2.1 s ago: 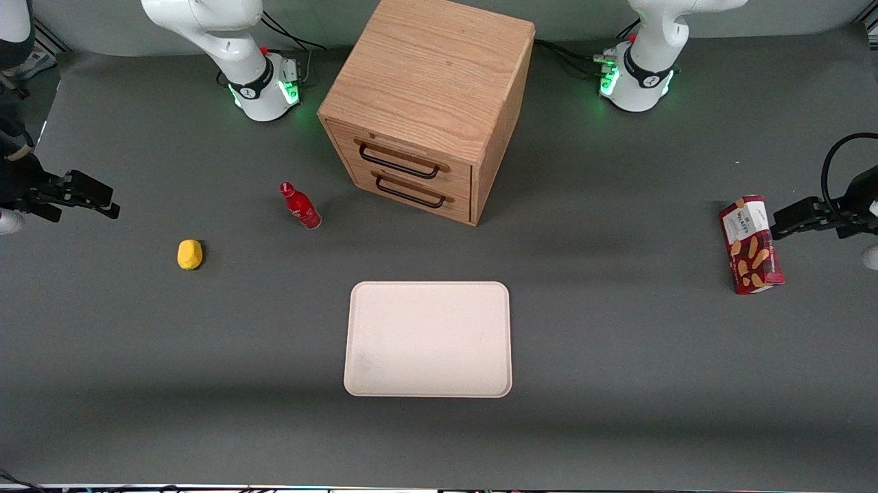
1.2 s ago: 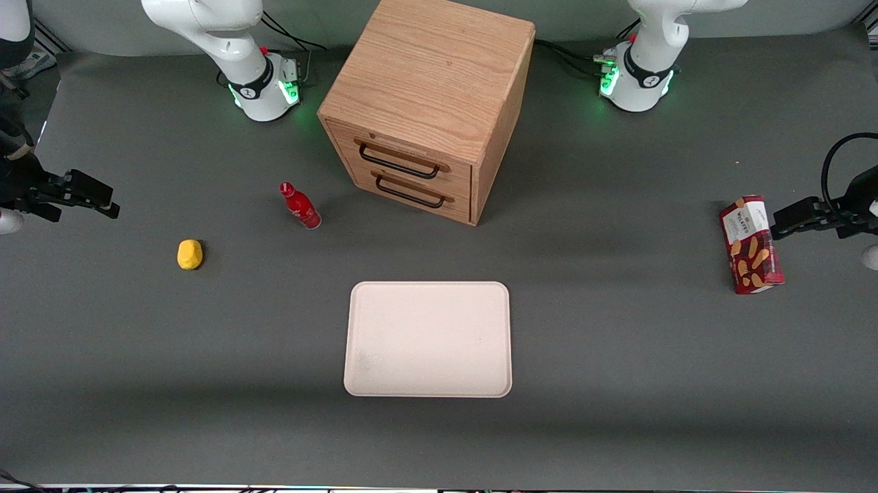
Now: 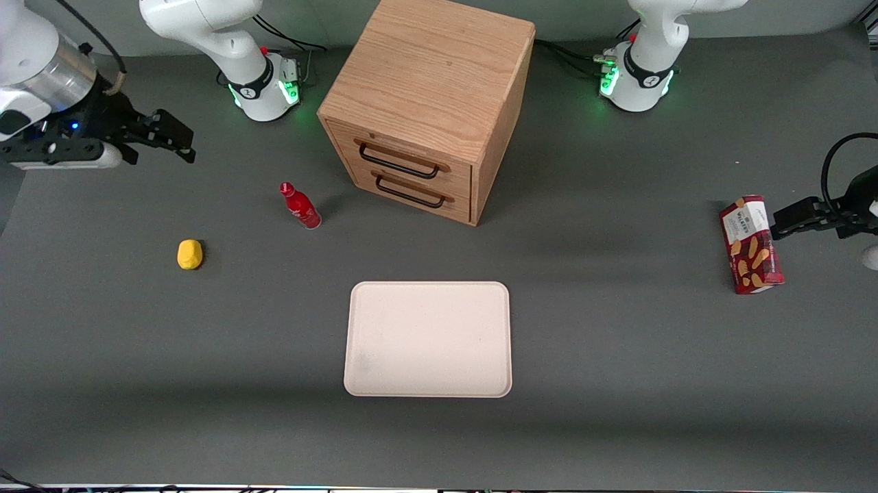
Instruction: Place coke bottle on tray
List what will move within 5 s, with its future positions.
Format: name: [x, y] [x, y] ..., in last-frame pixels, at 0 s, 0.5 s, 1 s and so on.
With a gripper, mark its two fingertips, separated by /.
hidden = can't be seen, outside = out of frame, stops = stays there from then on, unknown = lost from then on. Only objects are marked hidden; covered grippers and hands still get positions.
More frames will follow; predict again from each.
red coke bottle: [300, 205] [300, 205] [300, 205] [300, 205] [300, 205] [300, 205] [300, 205] [300, 205] [303, 205] [298, 203] [269, 186]
gripper: [140, 159]/[193, 157] [186, 130]/[237, 129] [202, 125]/[251, 123] [219, 137]/[265, 134] [247, 170]/[290, 167] [265, 187]/[304, 185] [272, 196]/[309, 192] [276, 198]/[310, 194] [288, 197]/[300, 195] [282, 195]/[295, 194] [248, 176]/[263, 175]

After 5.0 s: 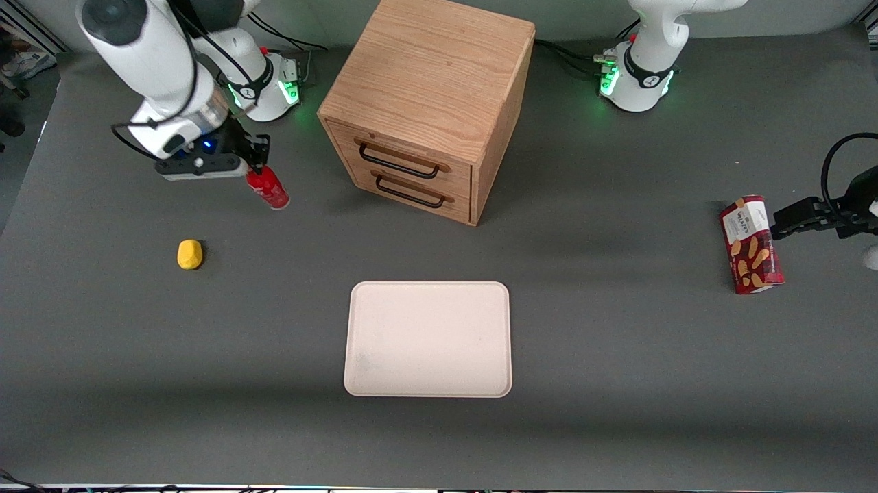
red coke bottle: [266, 185] [248, 157] [268, 187] [301, 247] [325, 301] [335, 318] [345, 329] [351, 333] [357, 337] stops
gripper: [244, 172]/[260, 171] [212, 131]/[230, 129] [235, 168]/[253, 166] [279, 244]/[297, 243] [303, 297]/[320, 296] [310, 311]/[327, 310] [324, 328]/[340, 327] [339, 338]/[353, 338] [341, 339]/[355, 338] [337, 341]/[361, 340] [315, 335]/[359, 332]

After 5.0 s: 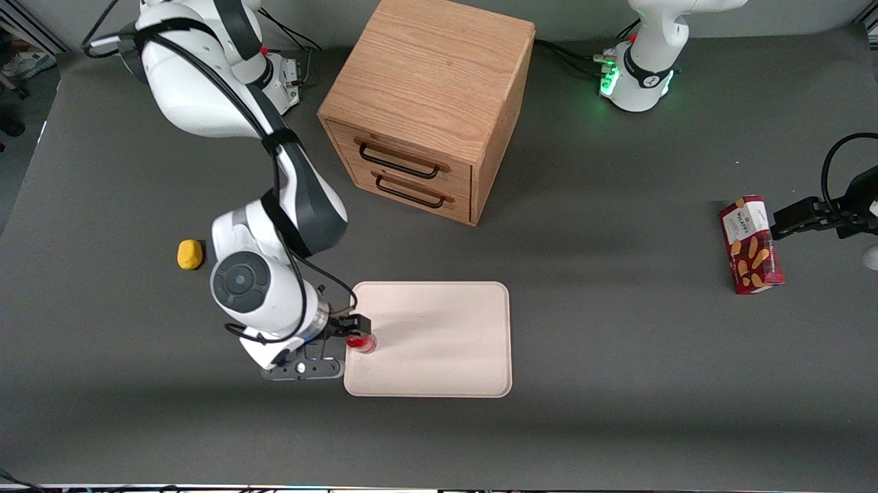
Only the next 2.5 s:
gripper: [317, 337]/[361, 334] [256, 275]/[307, 273] [157, 221]/[210, 217] [88, 204]/[138, 199] [66, 211]/[116, 207] [70, 214]/[122, 208]

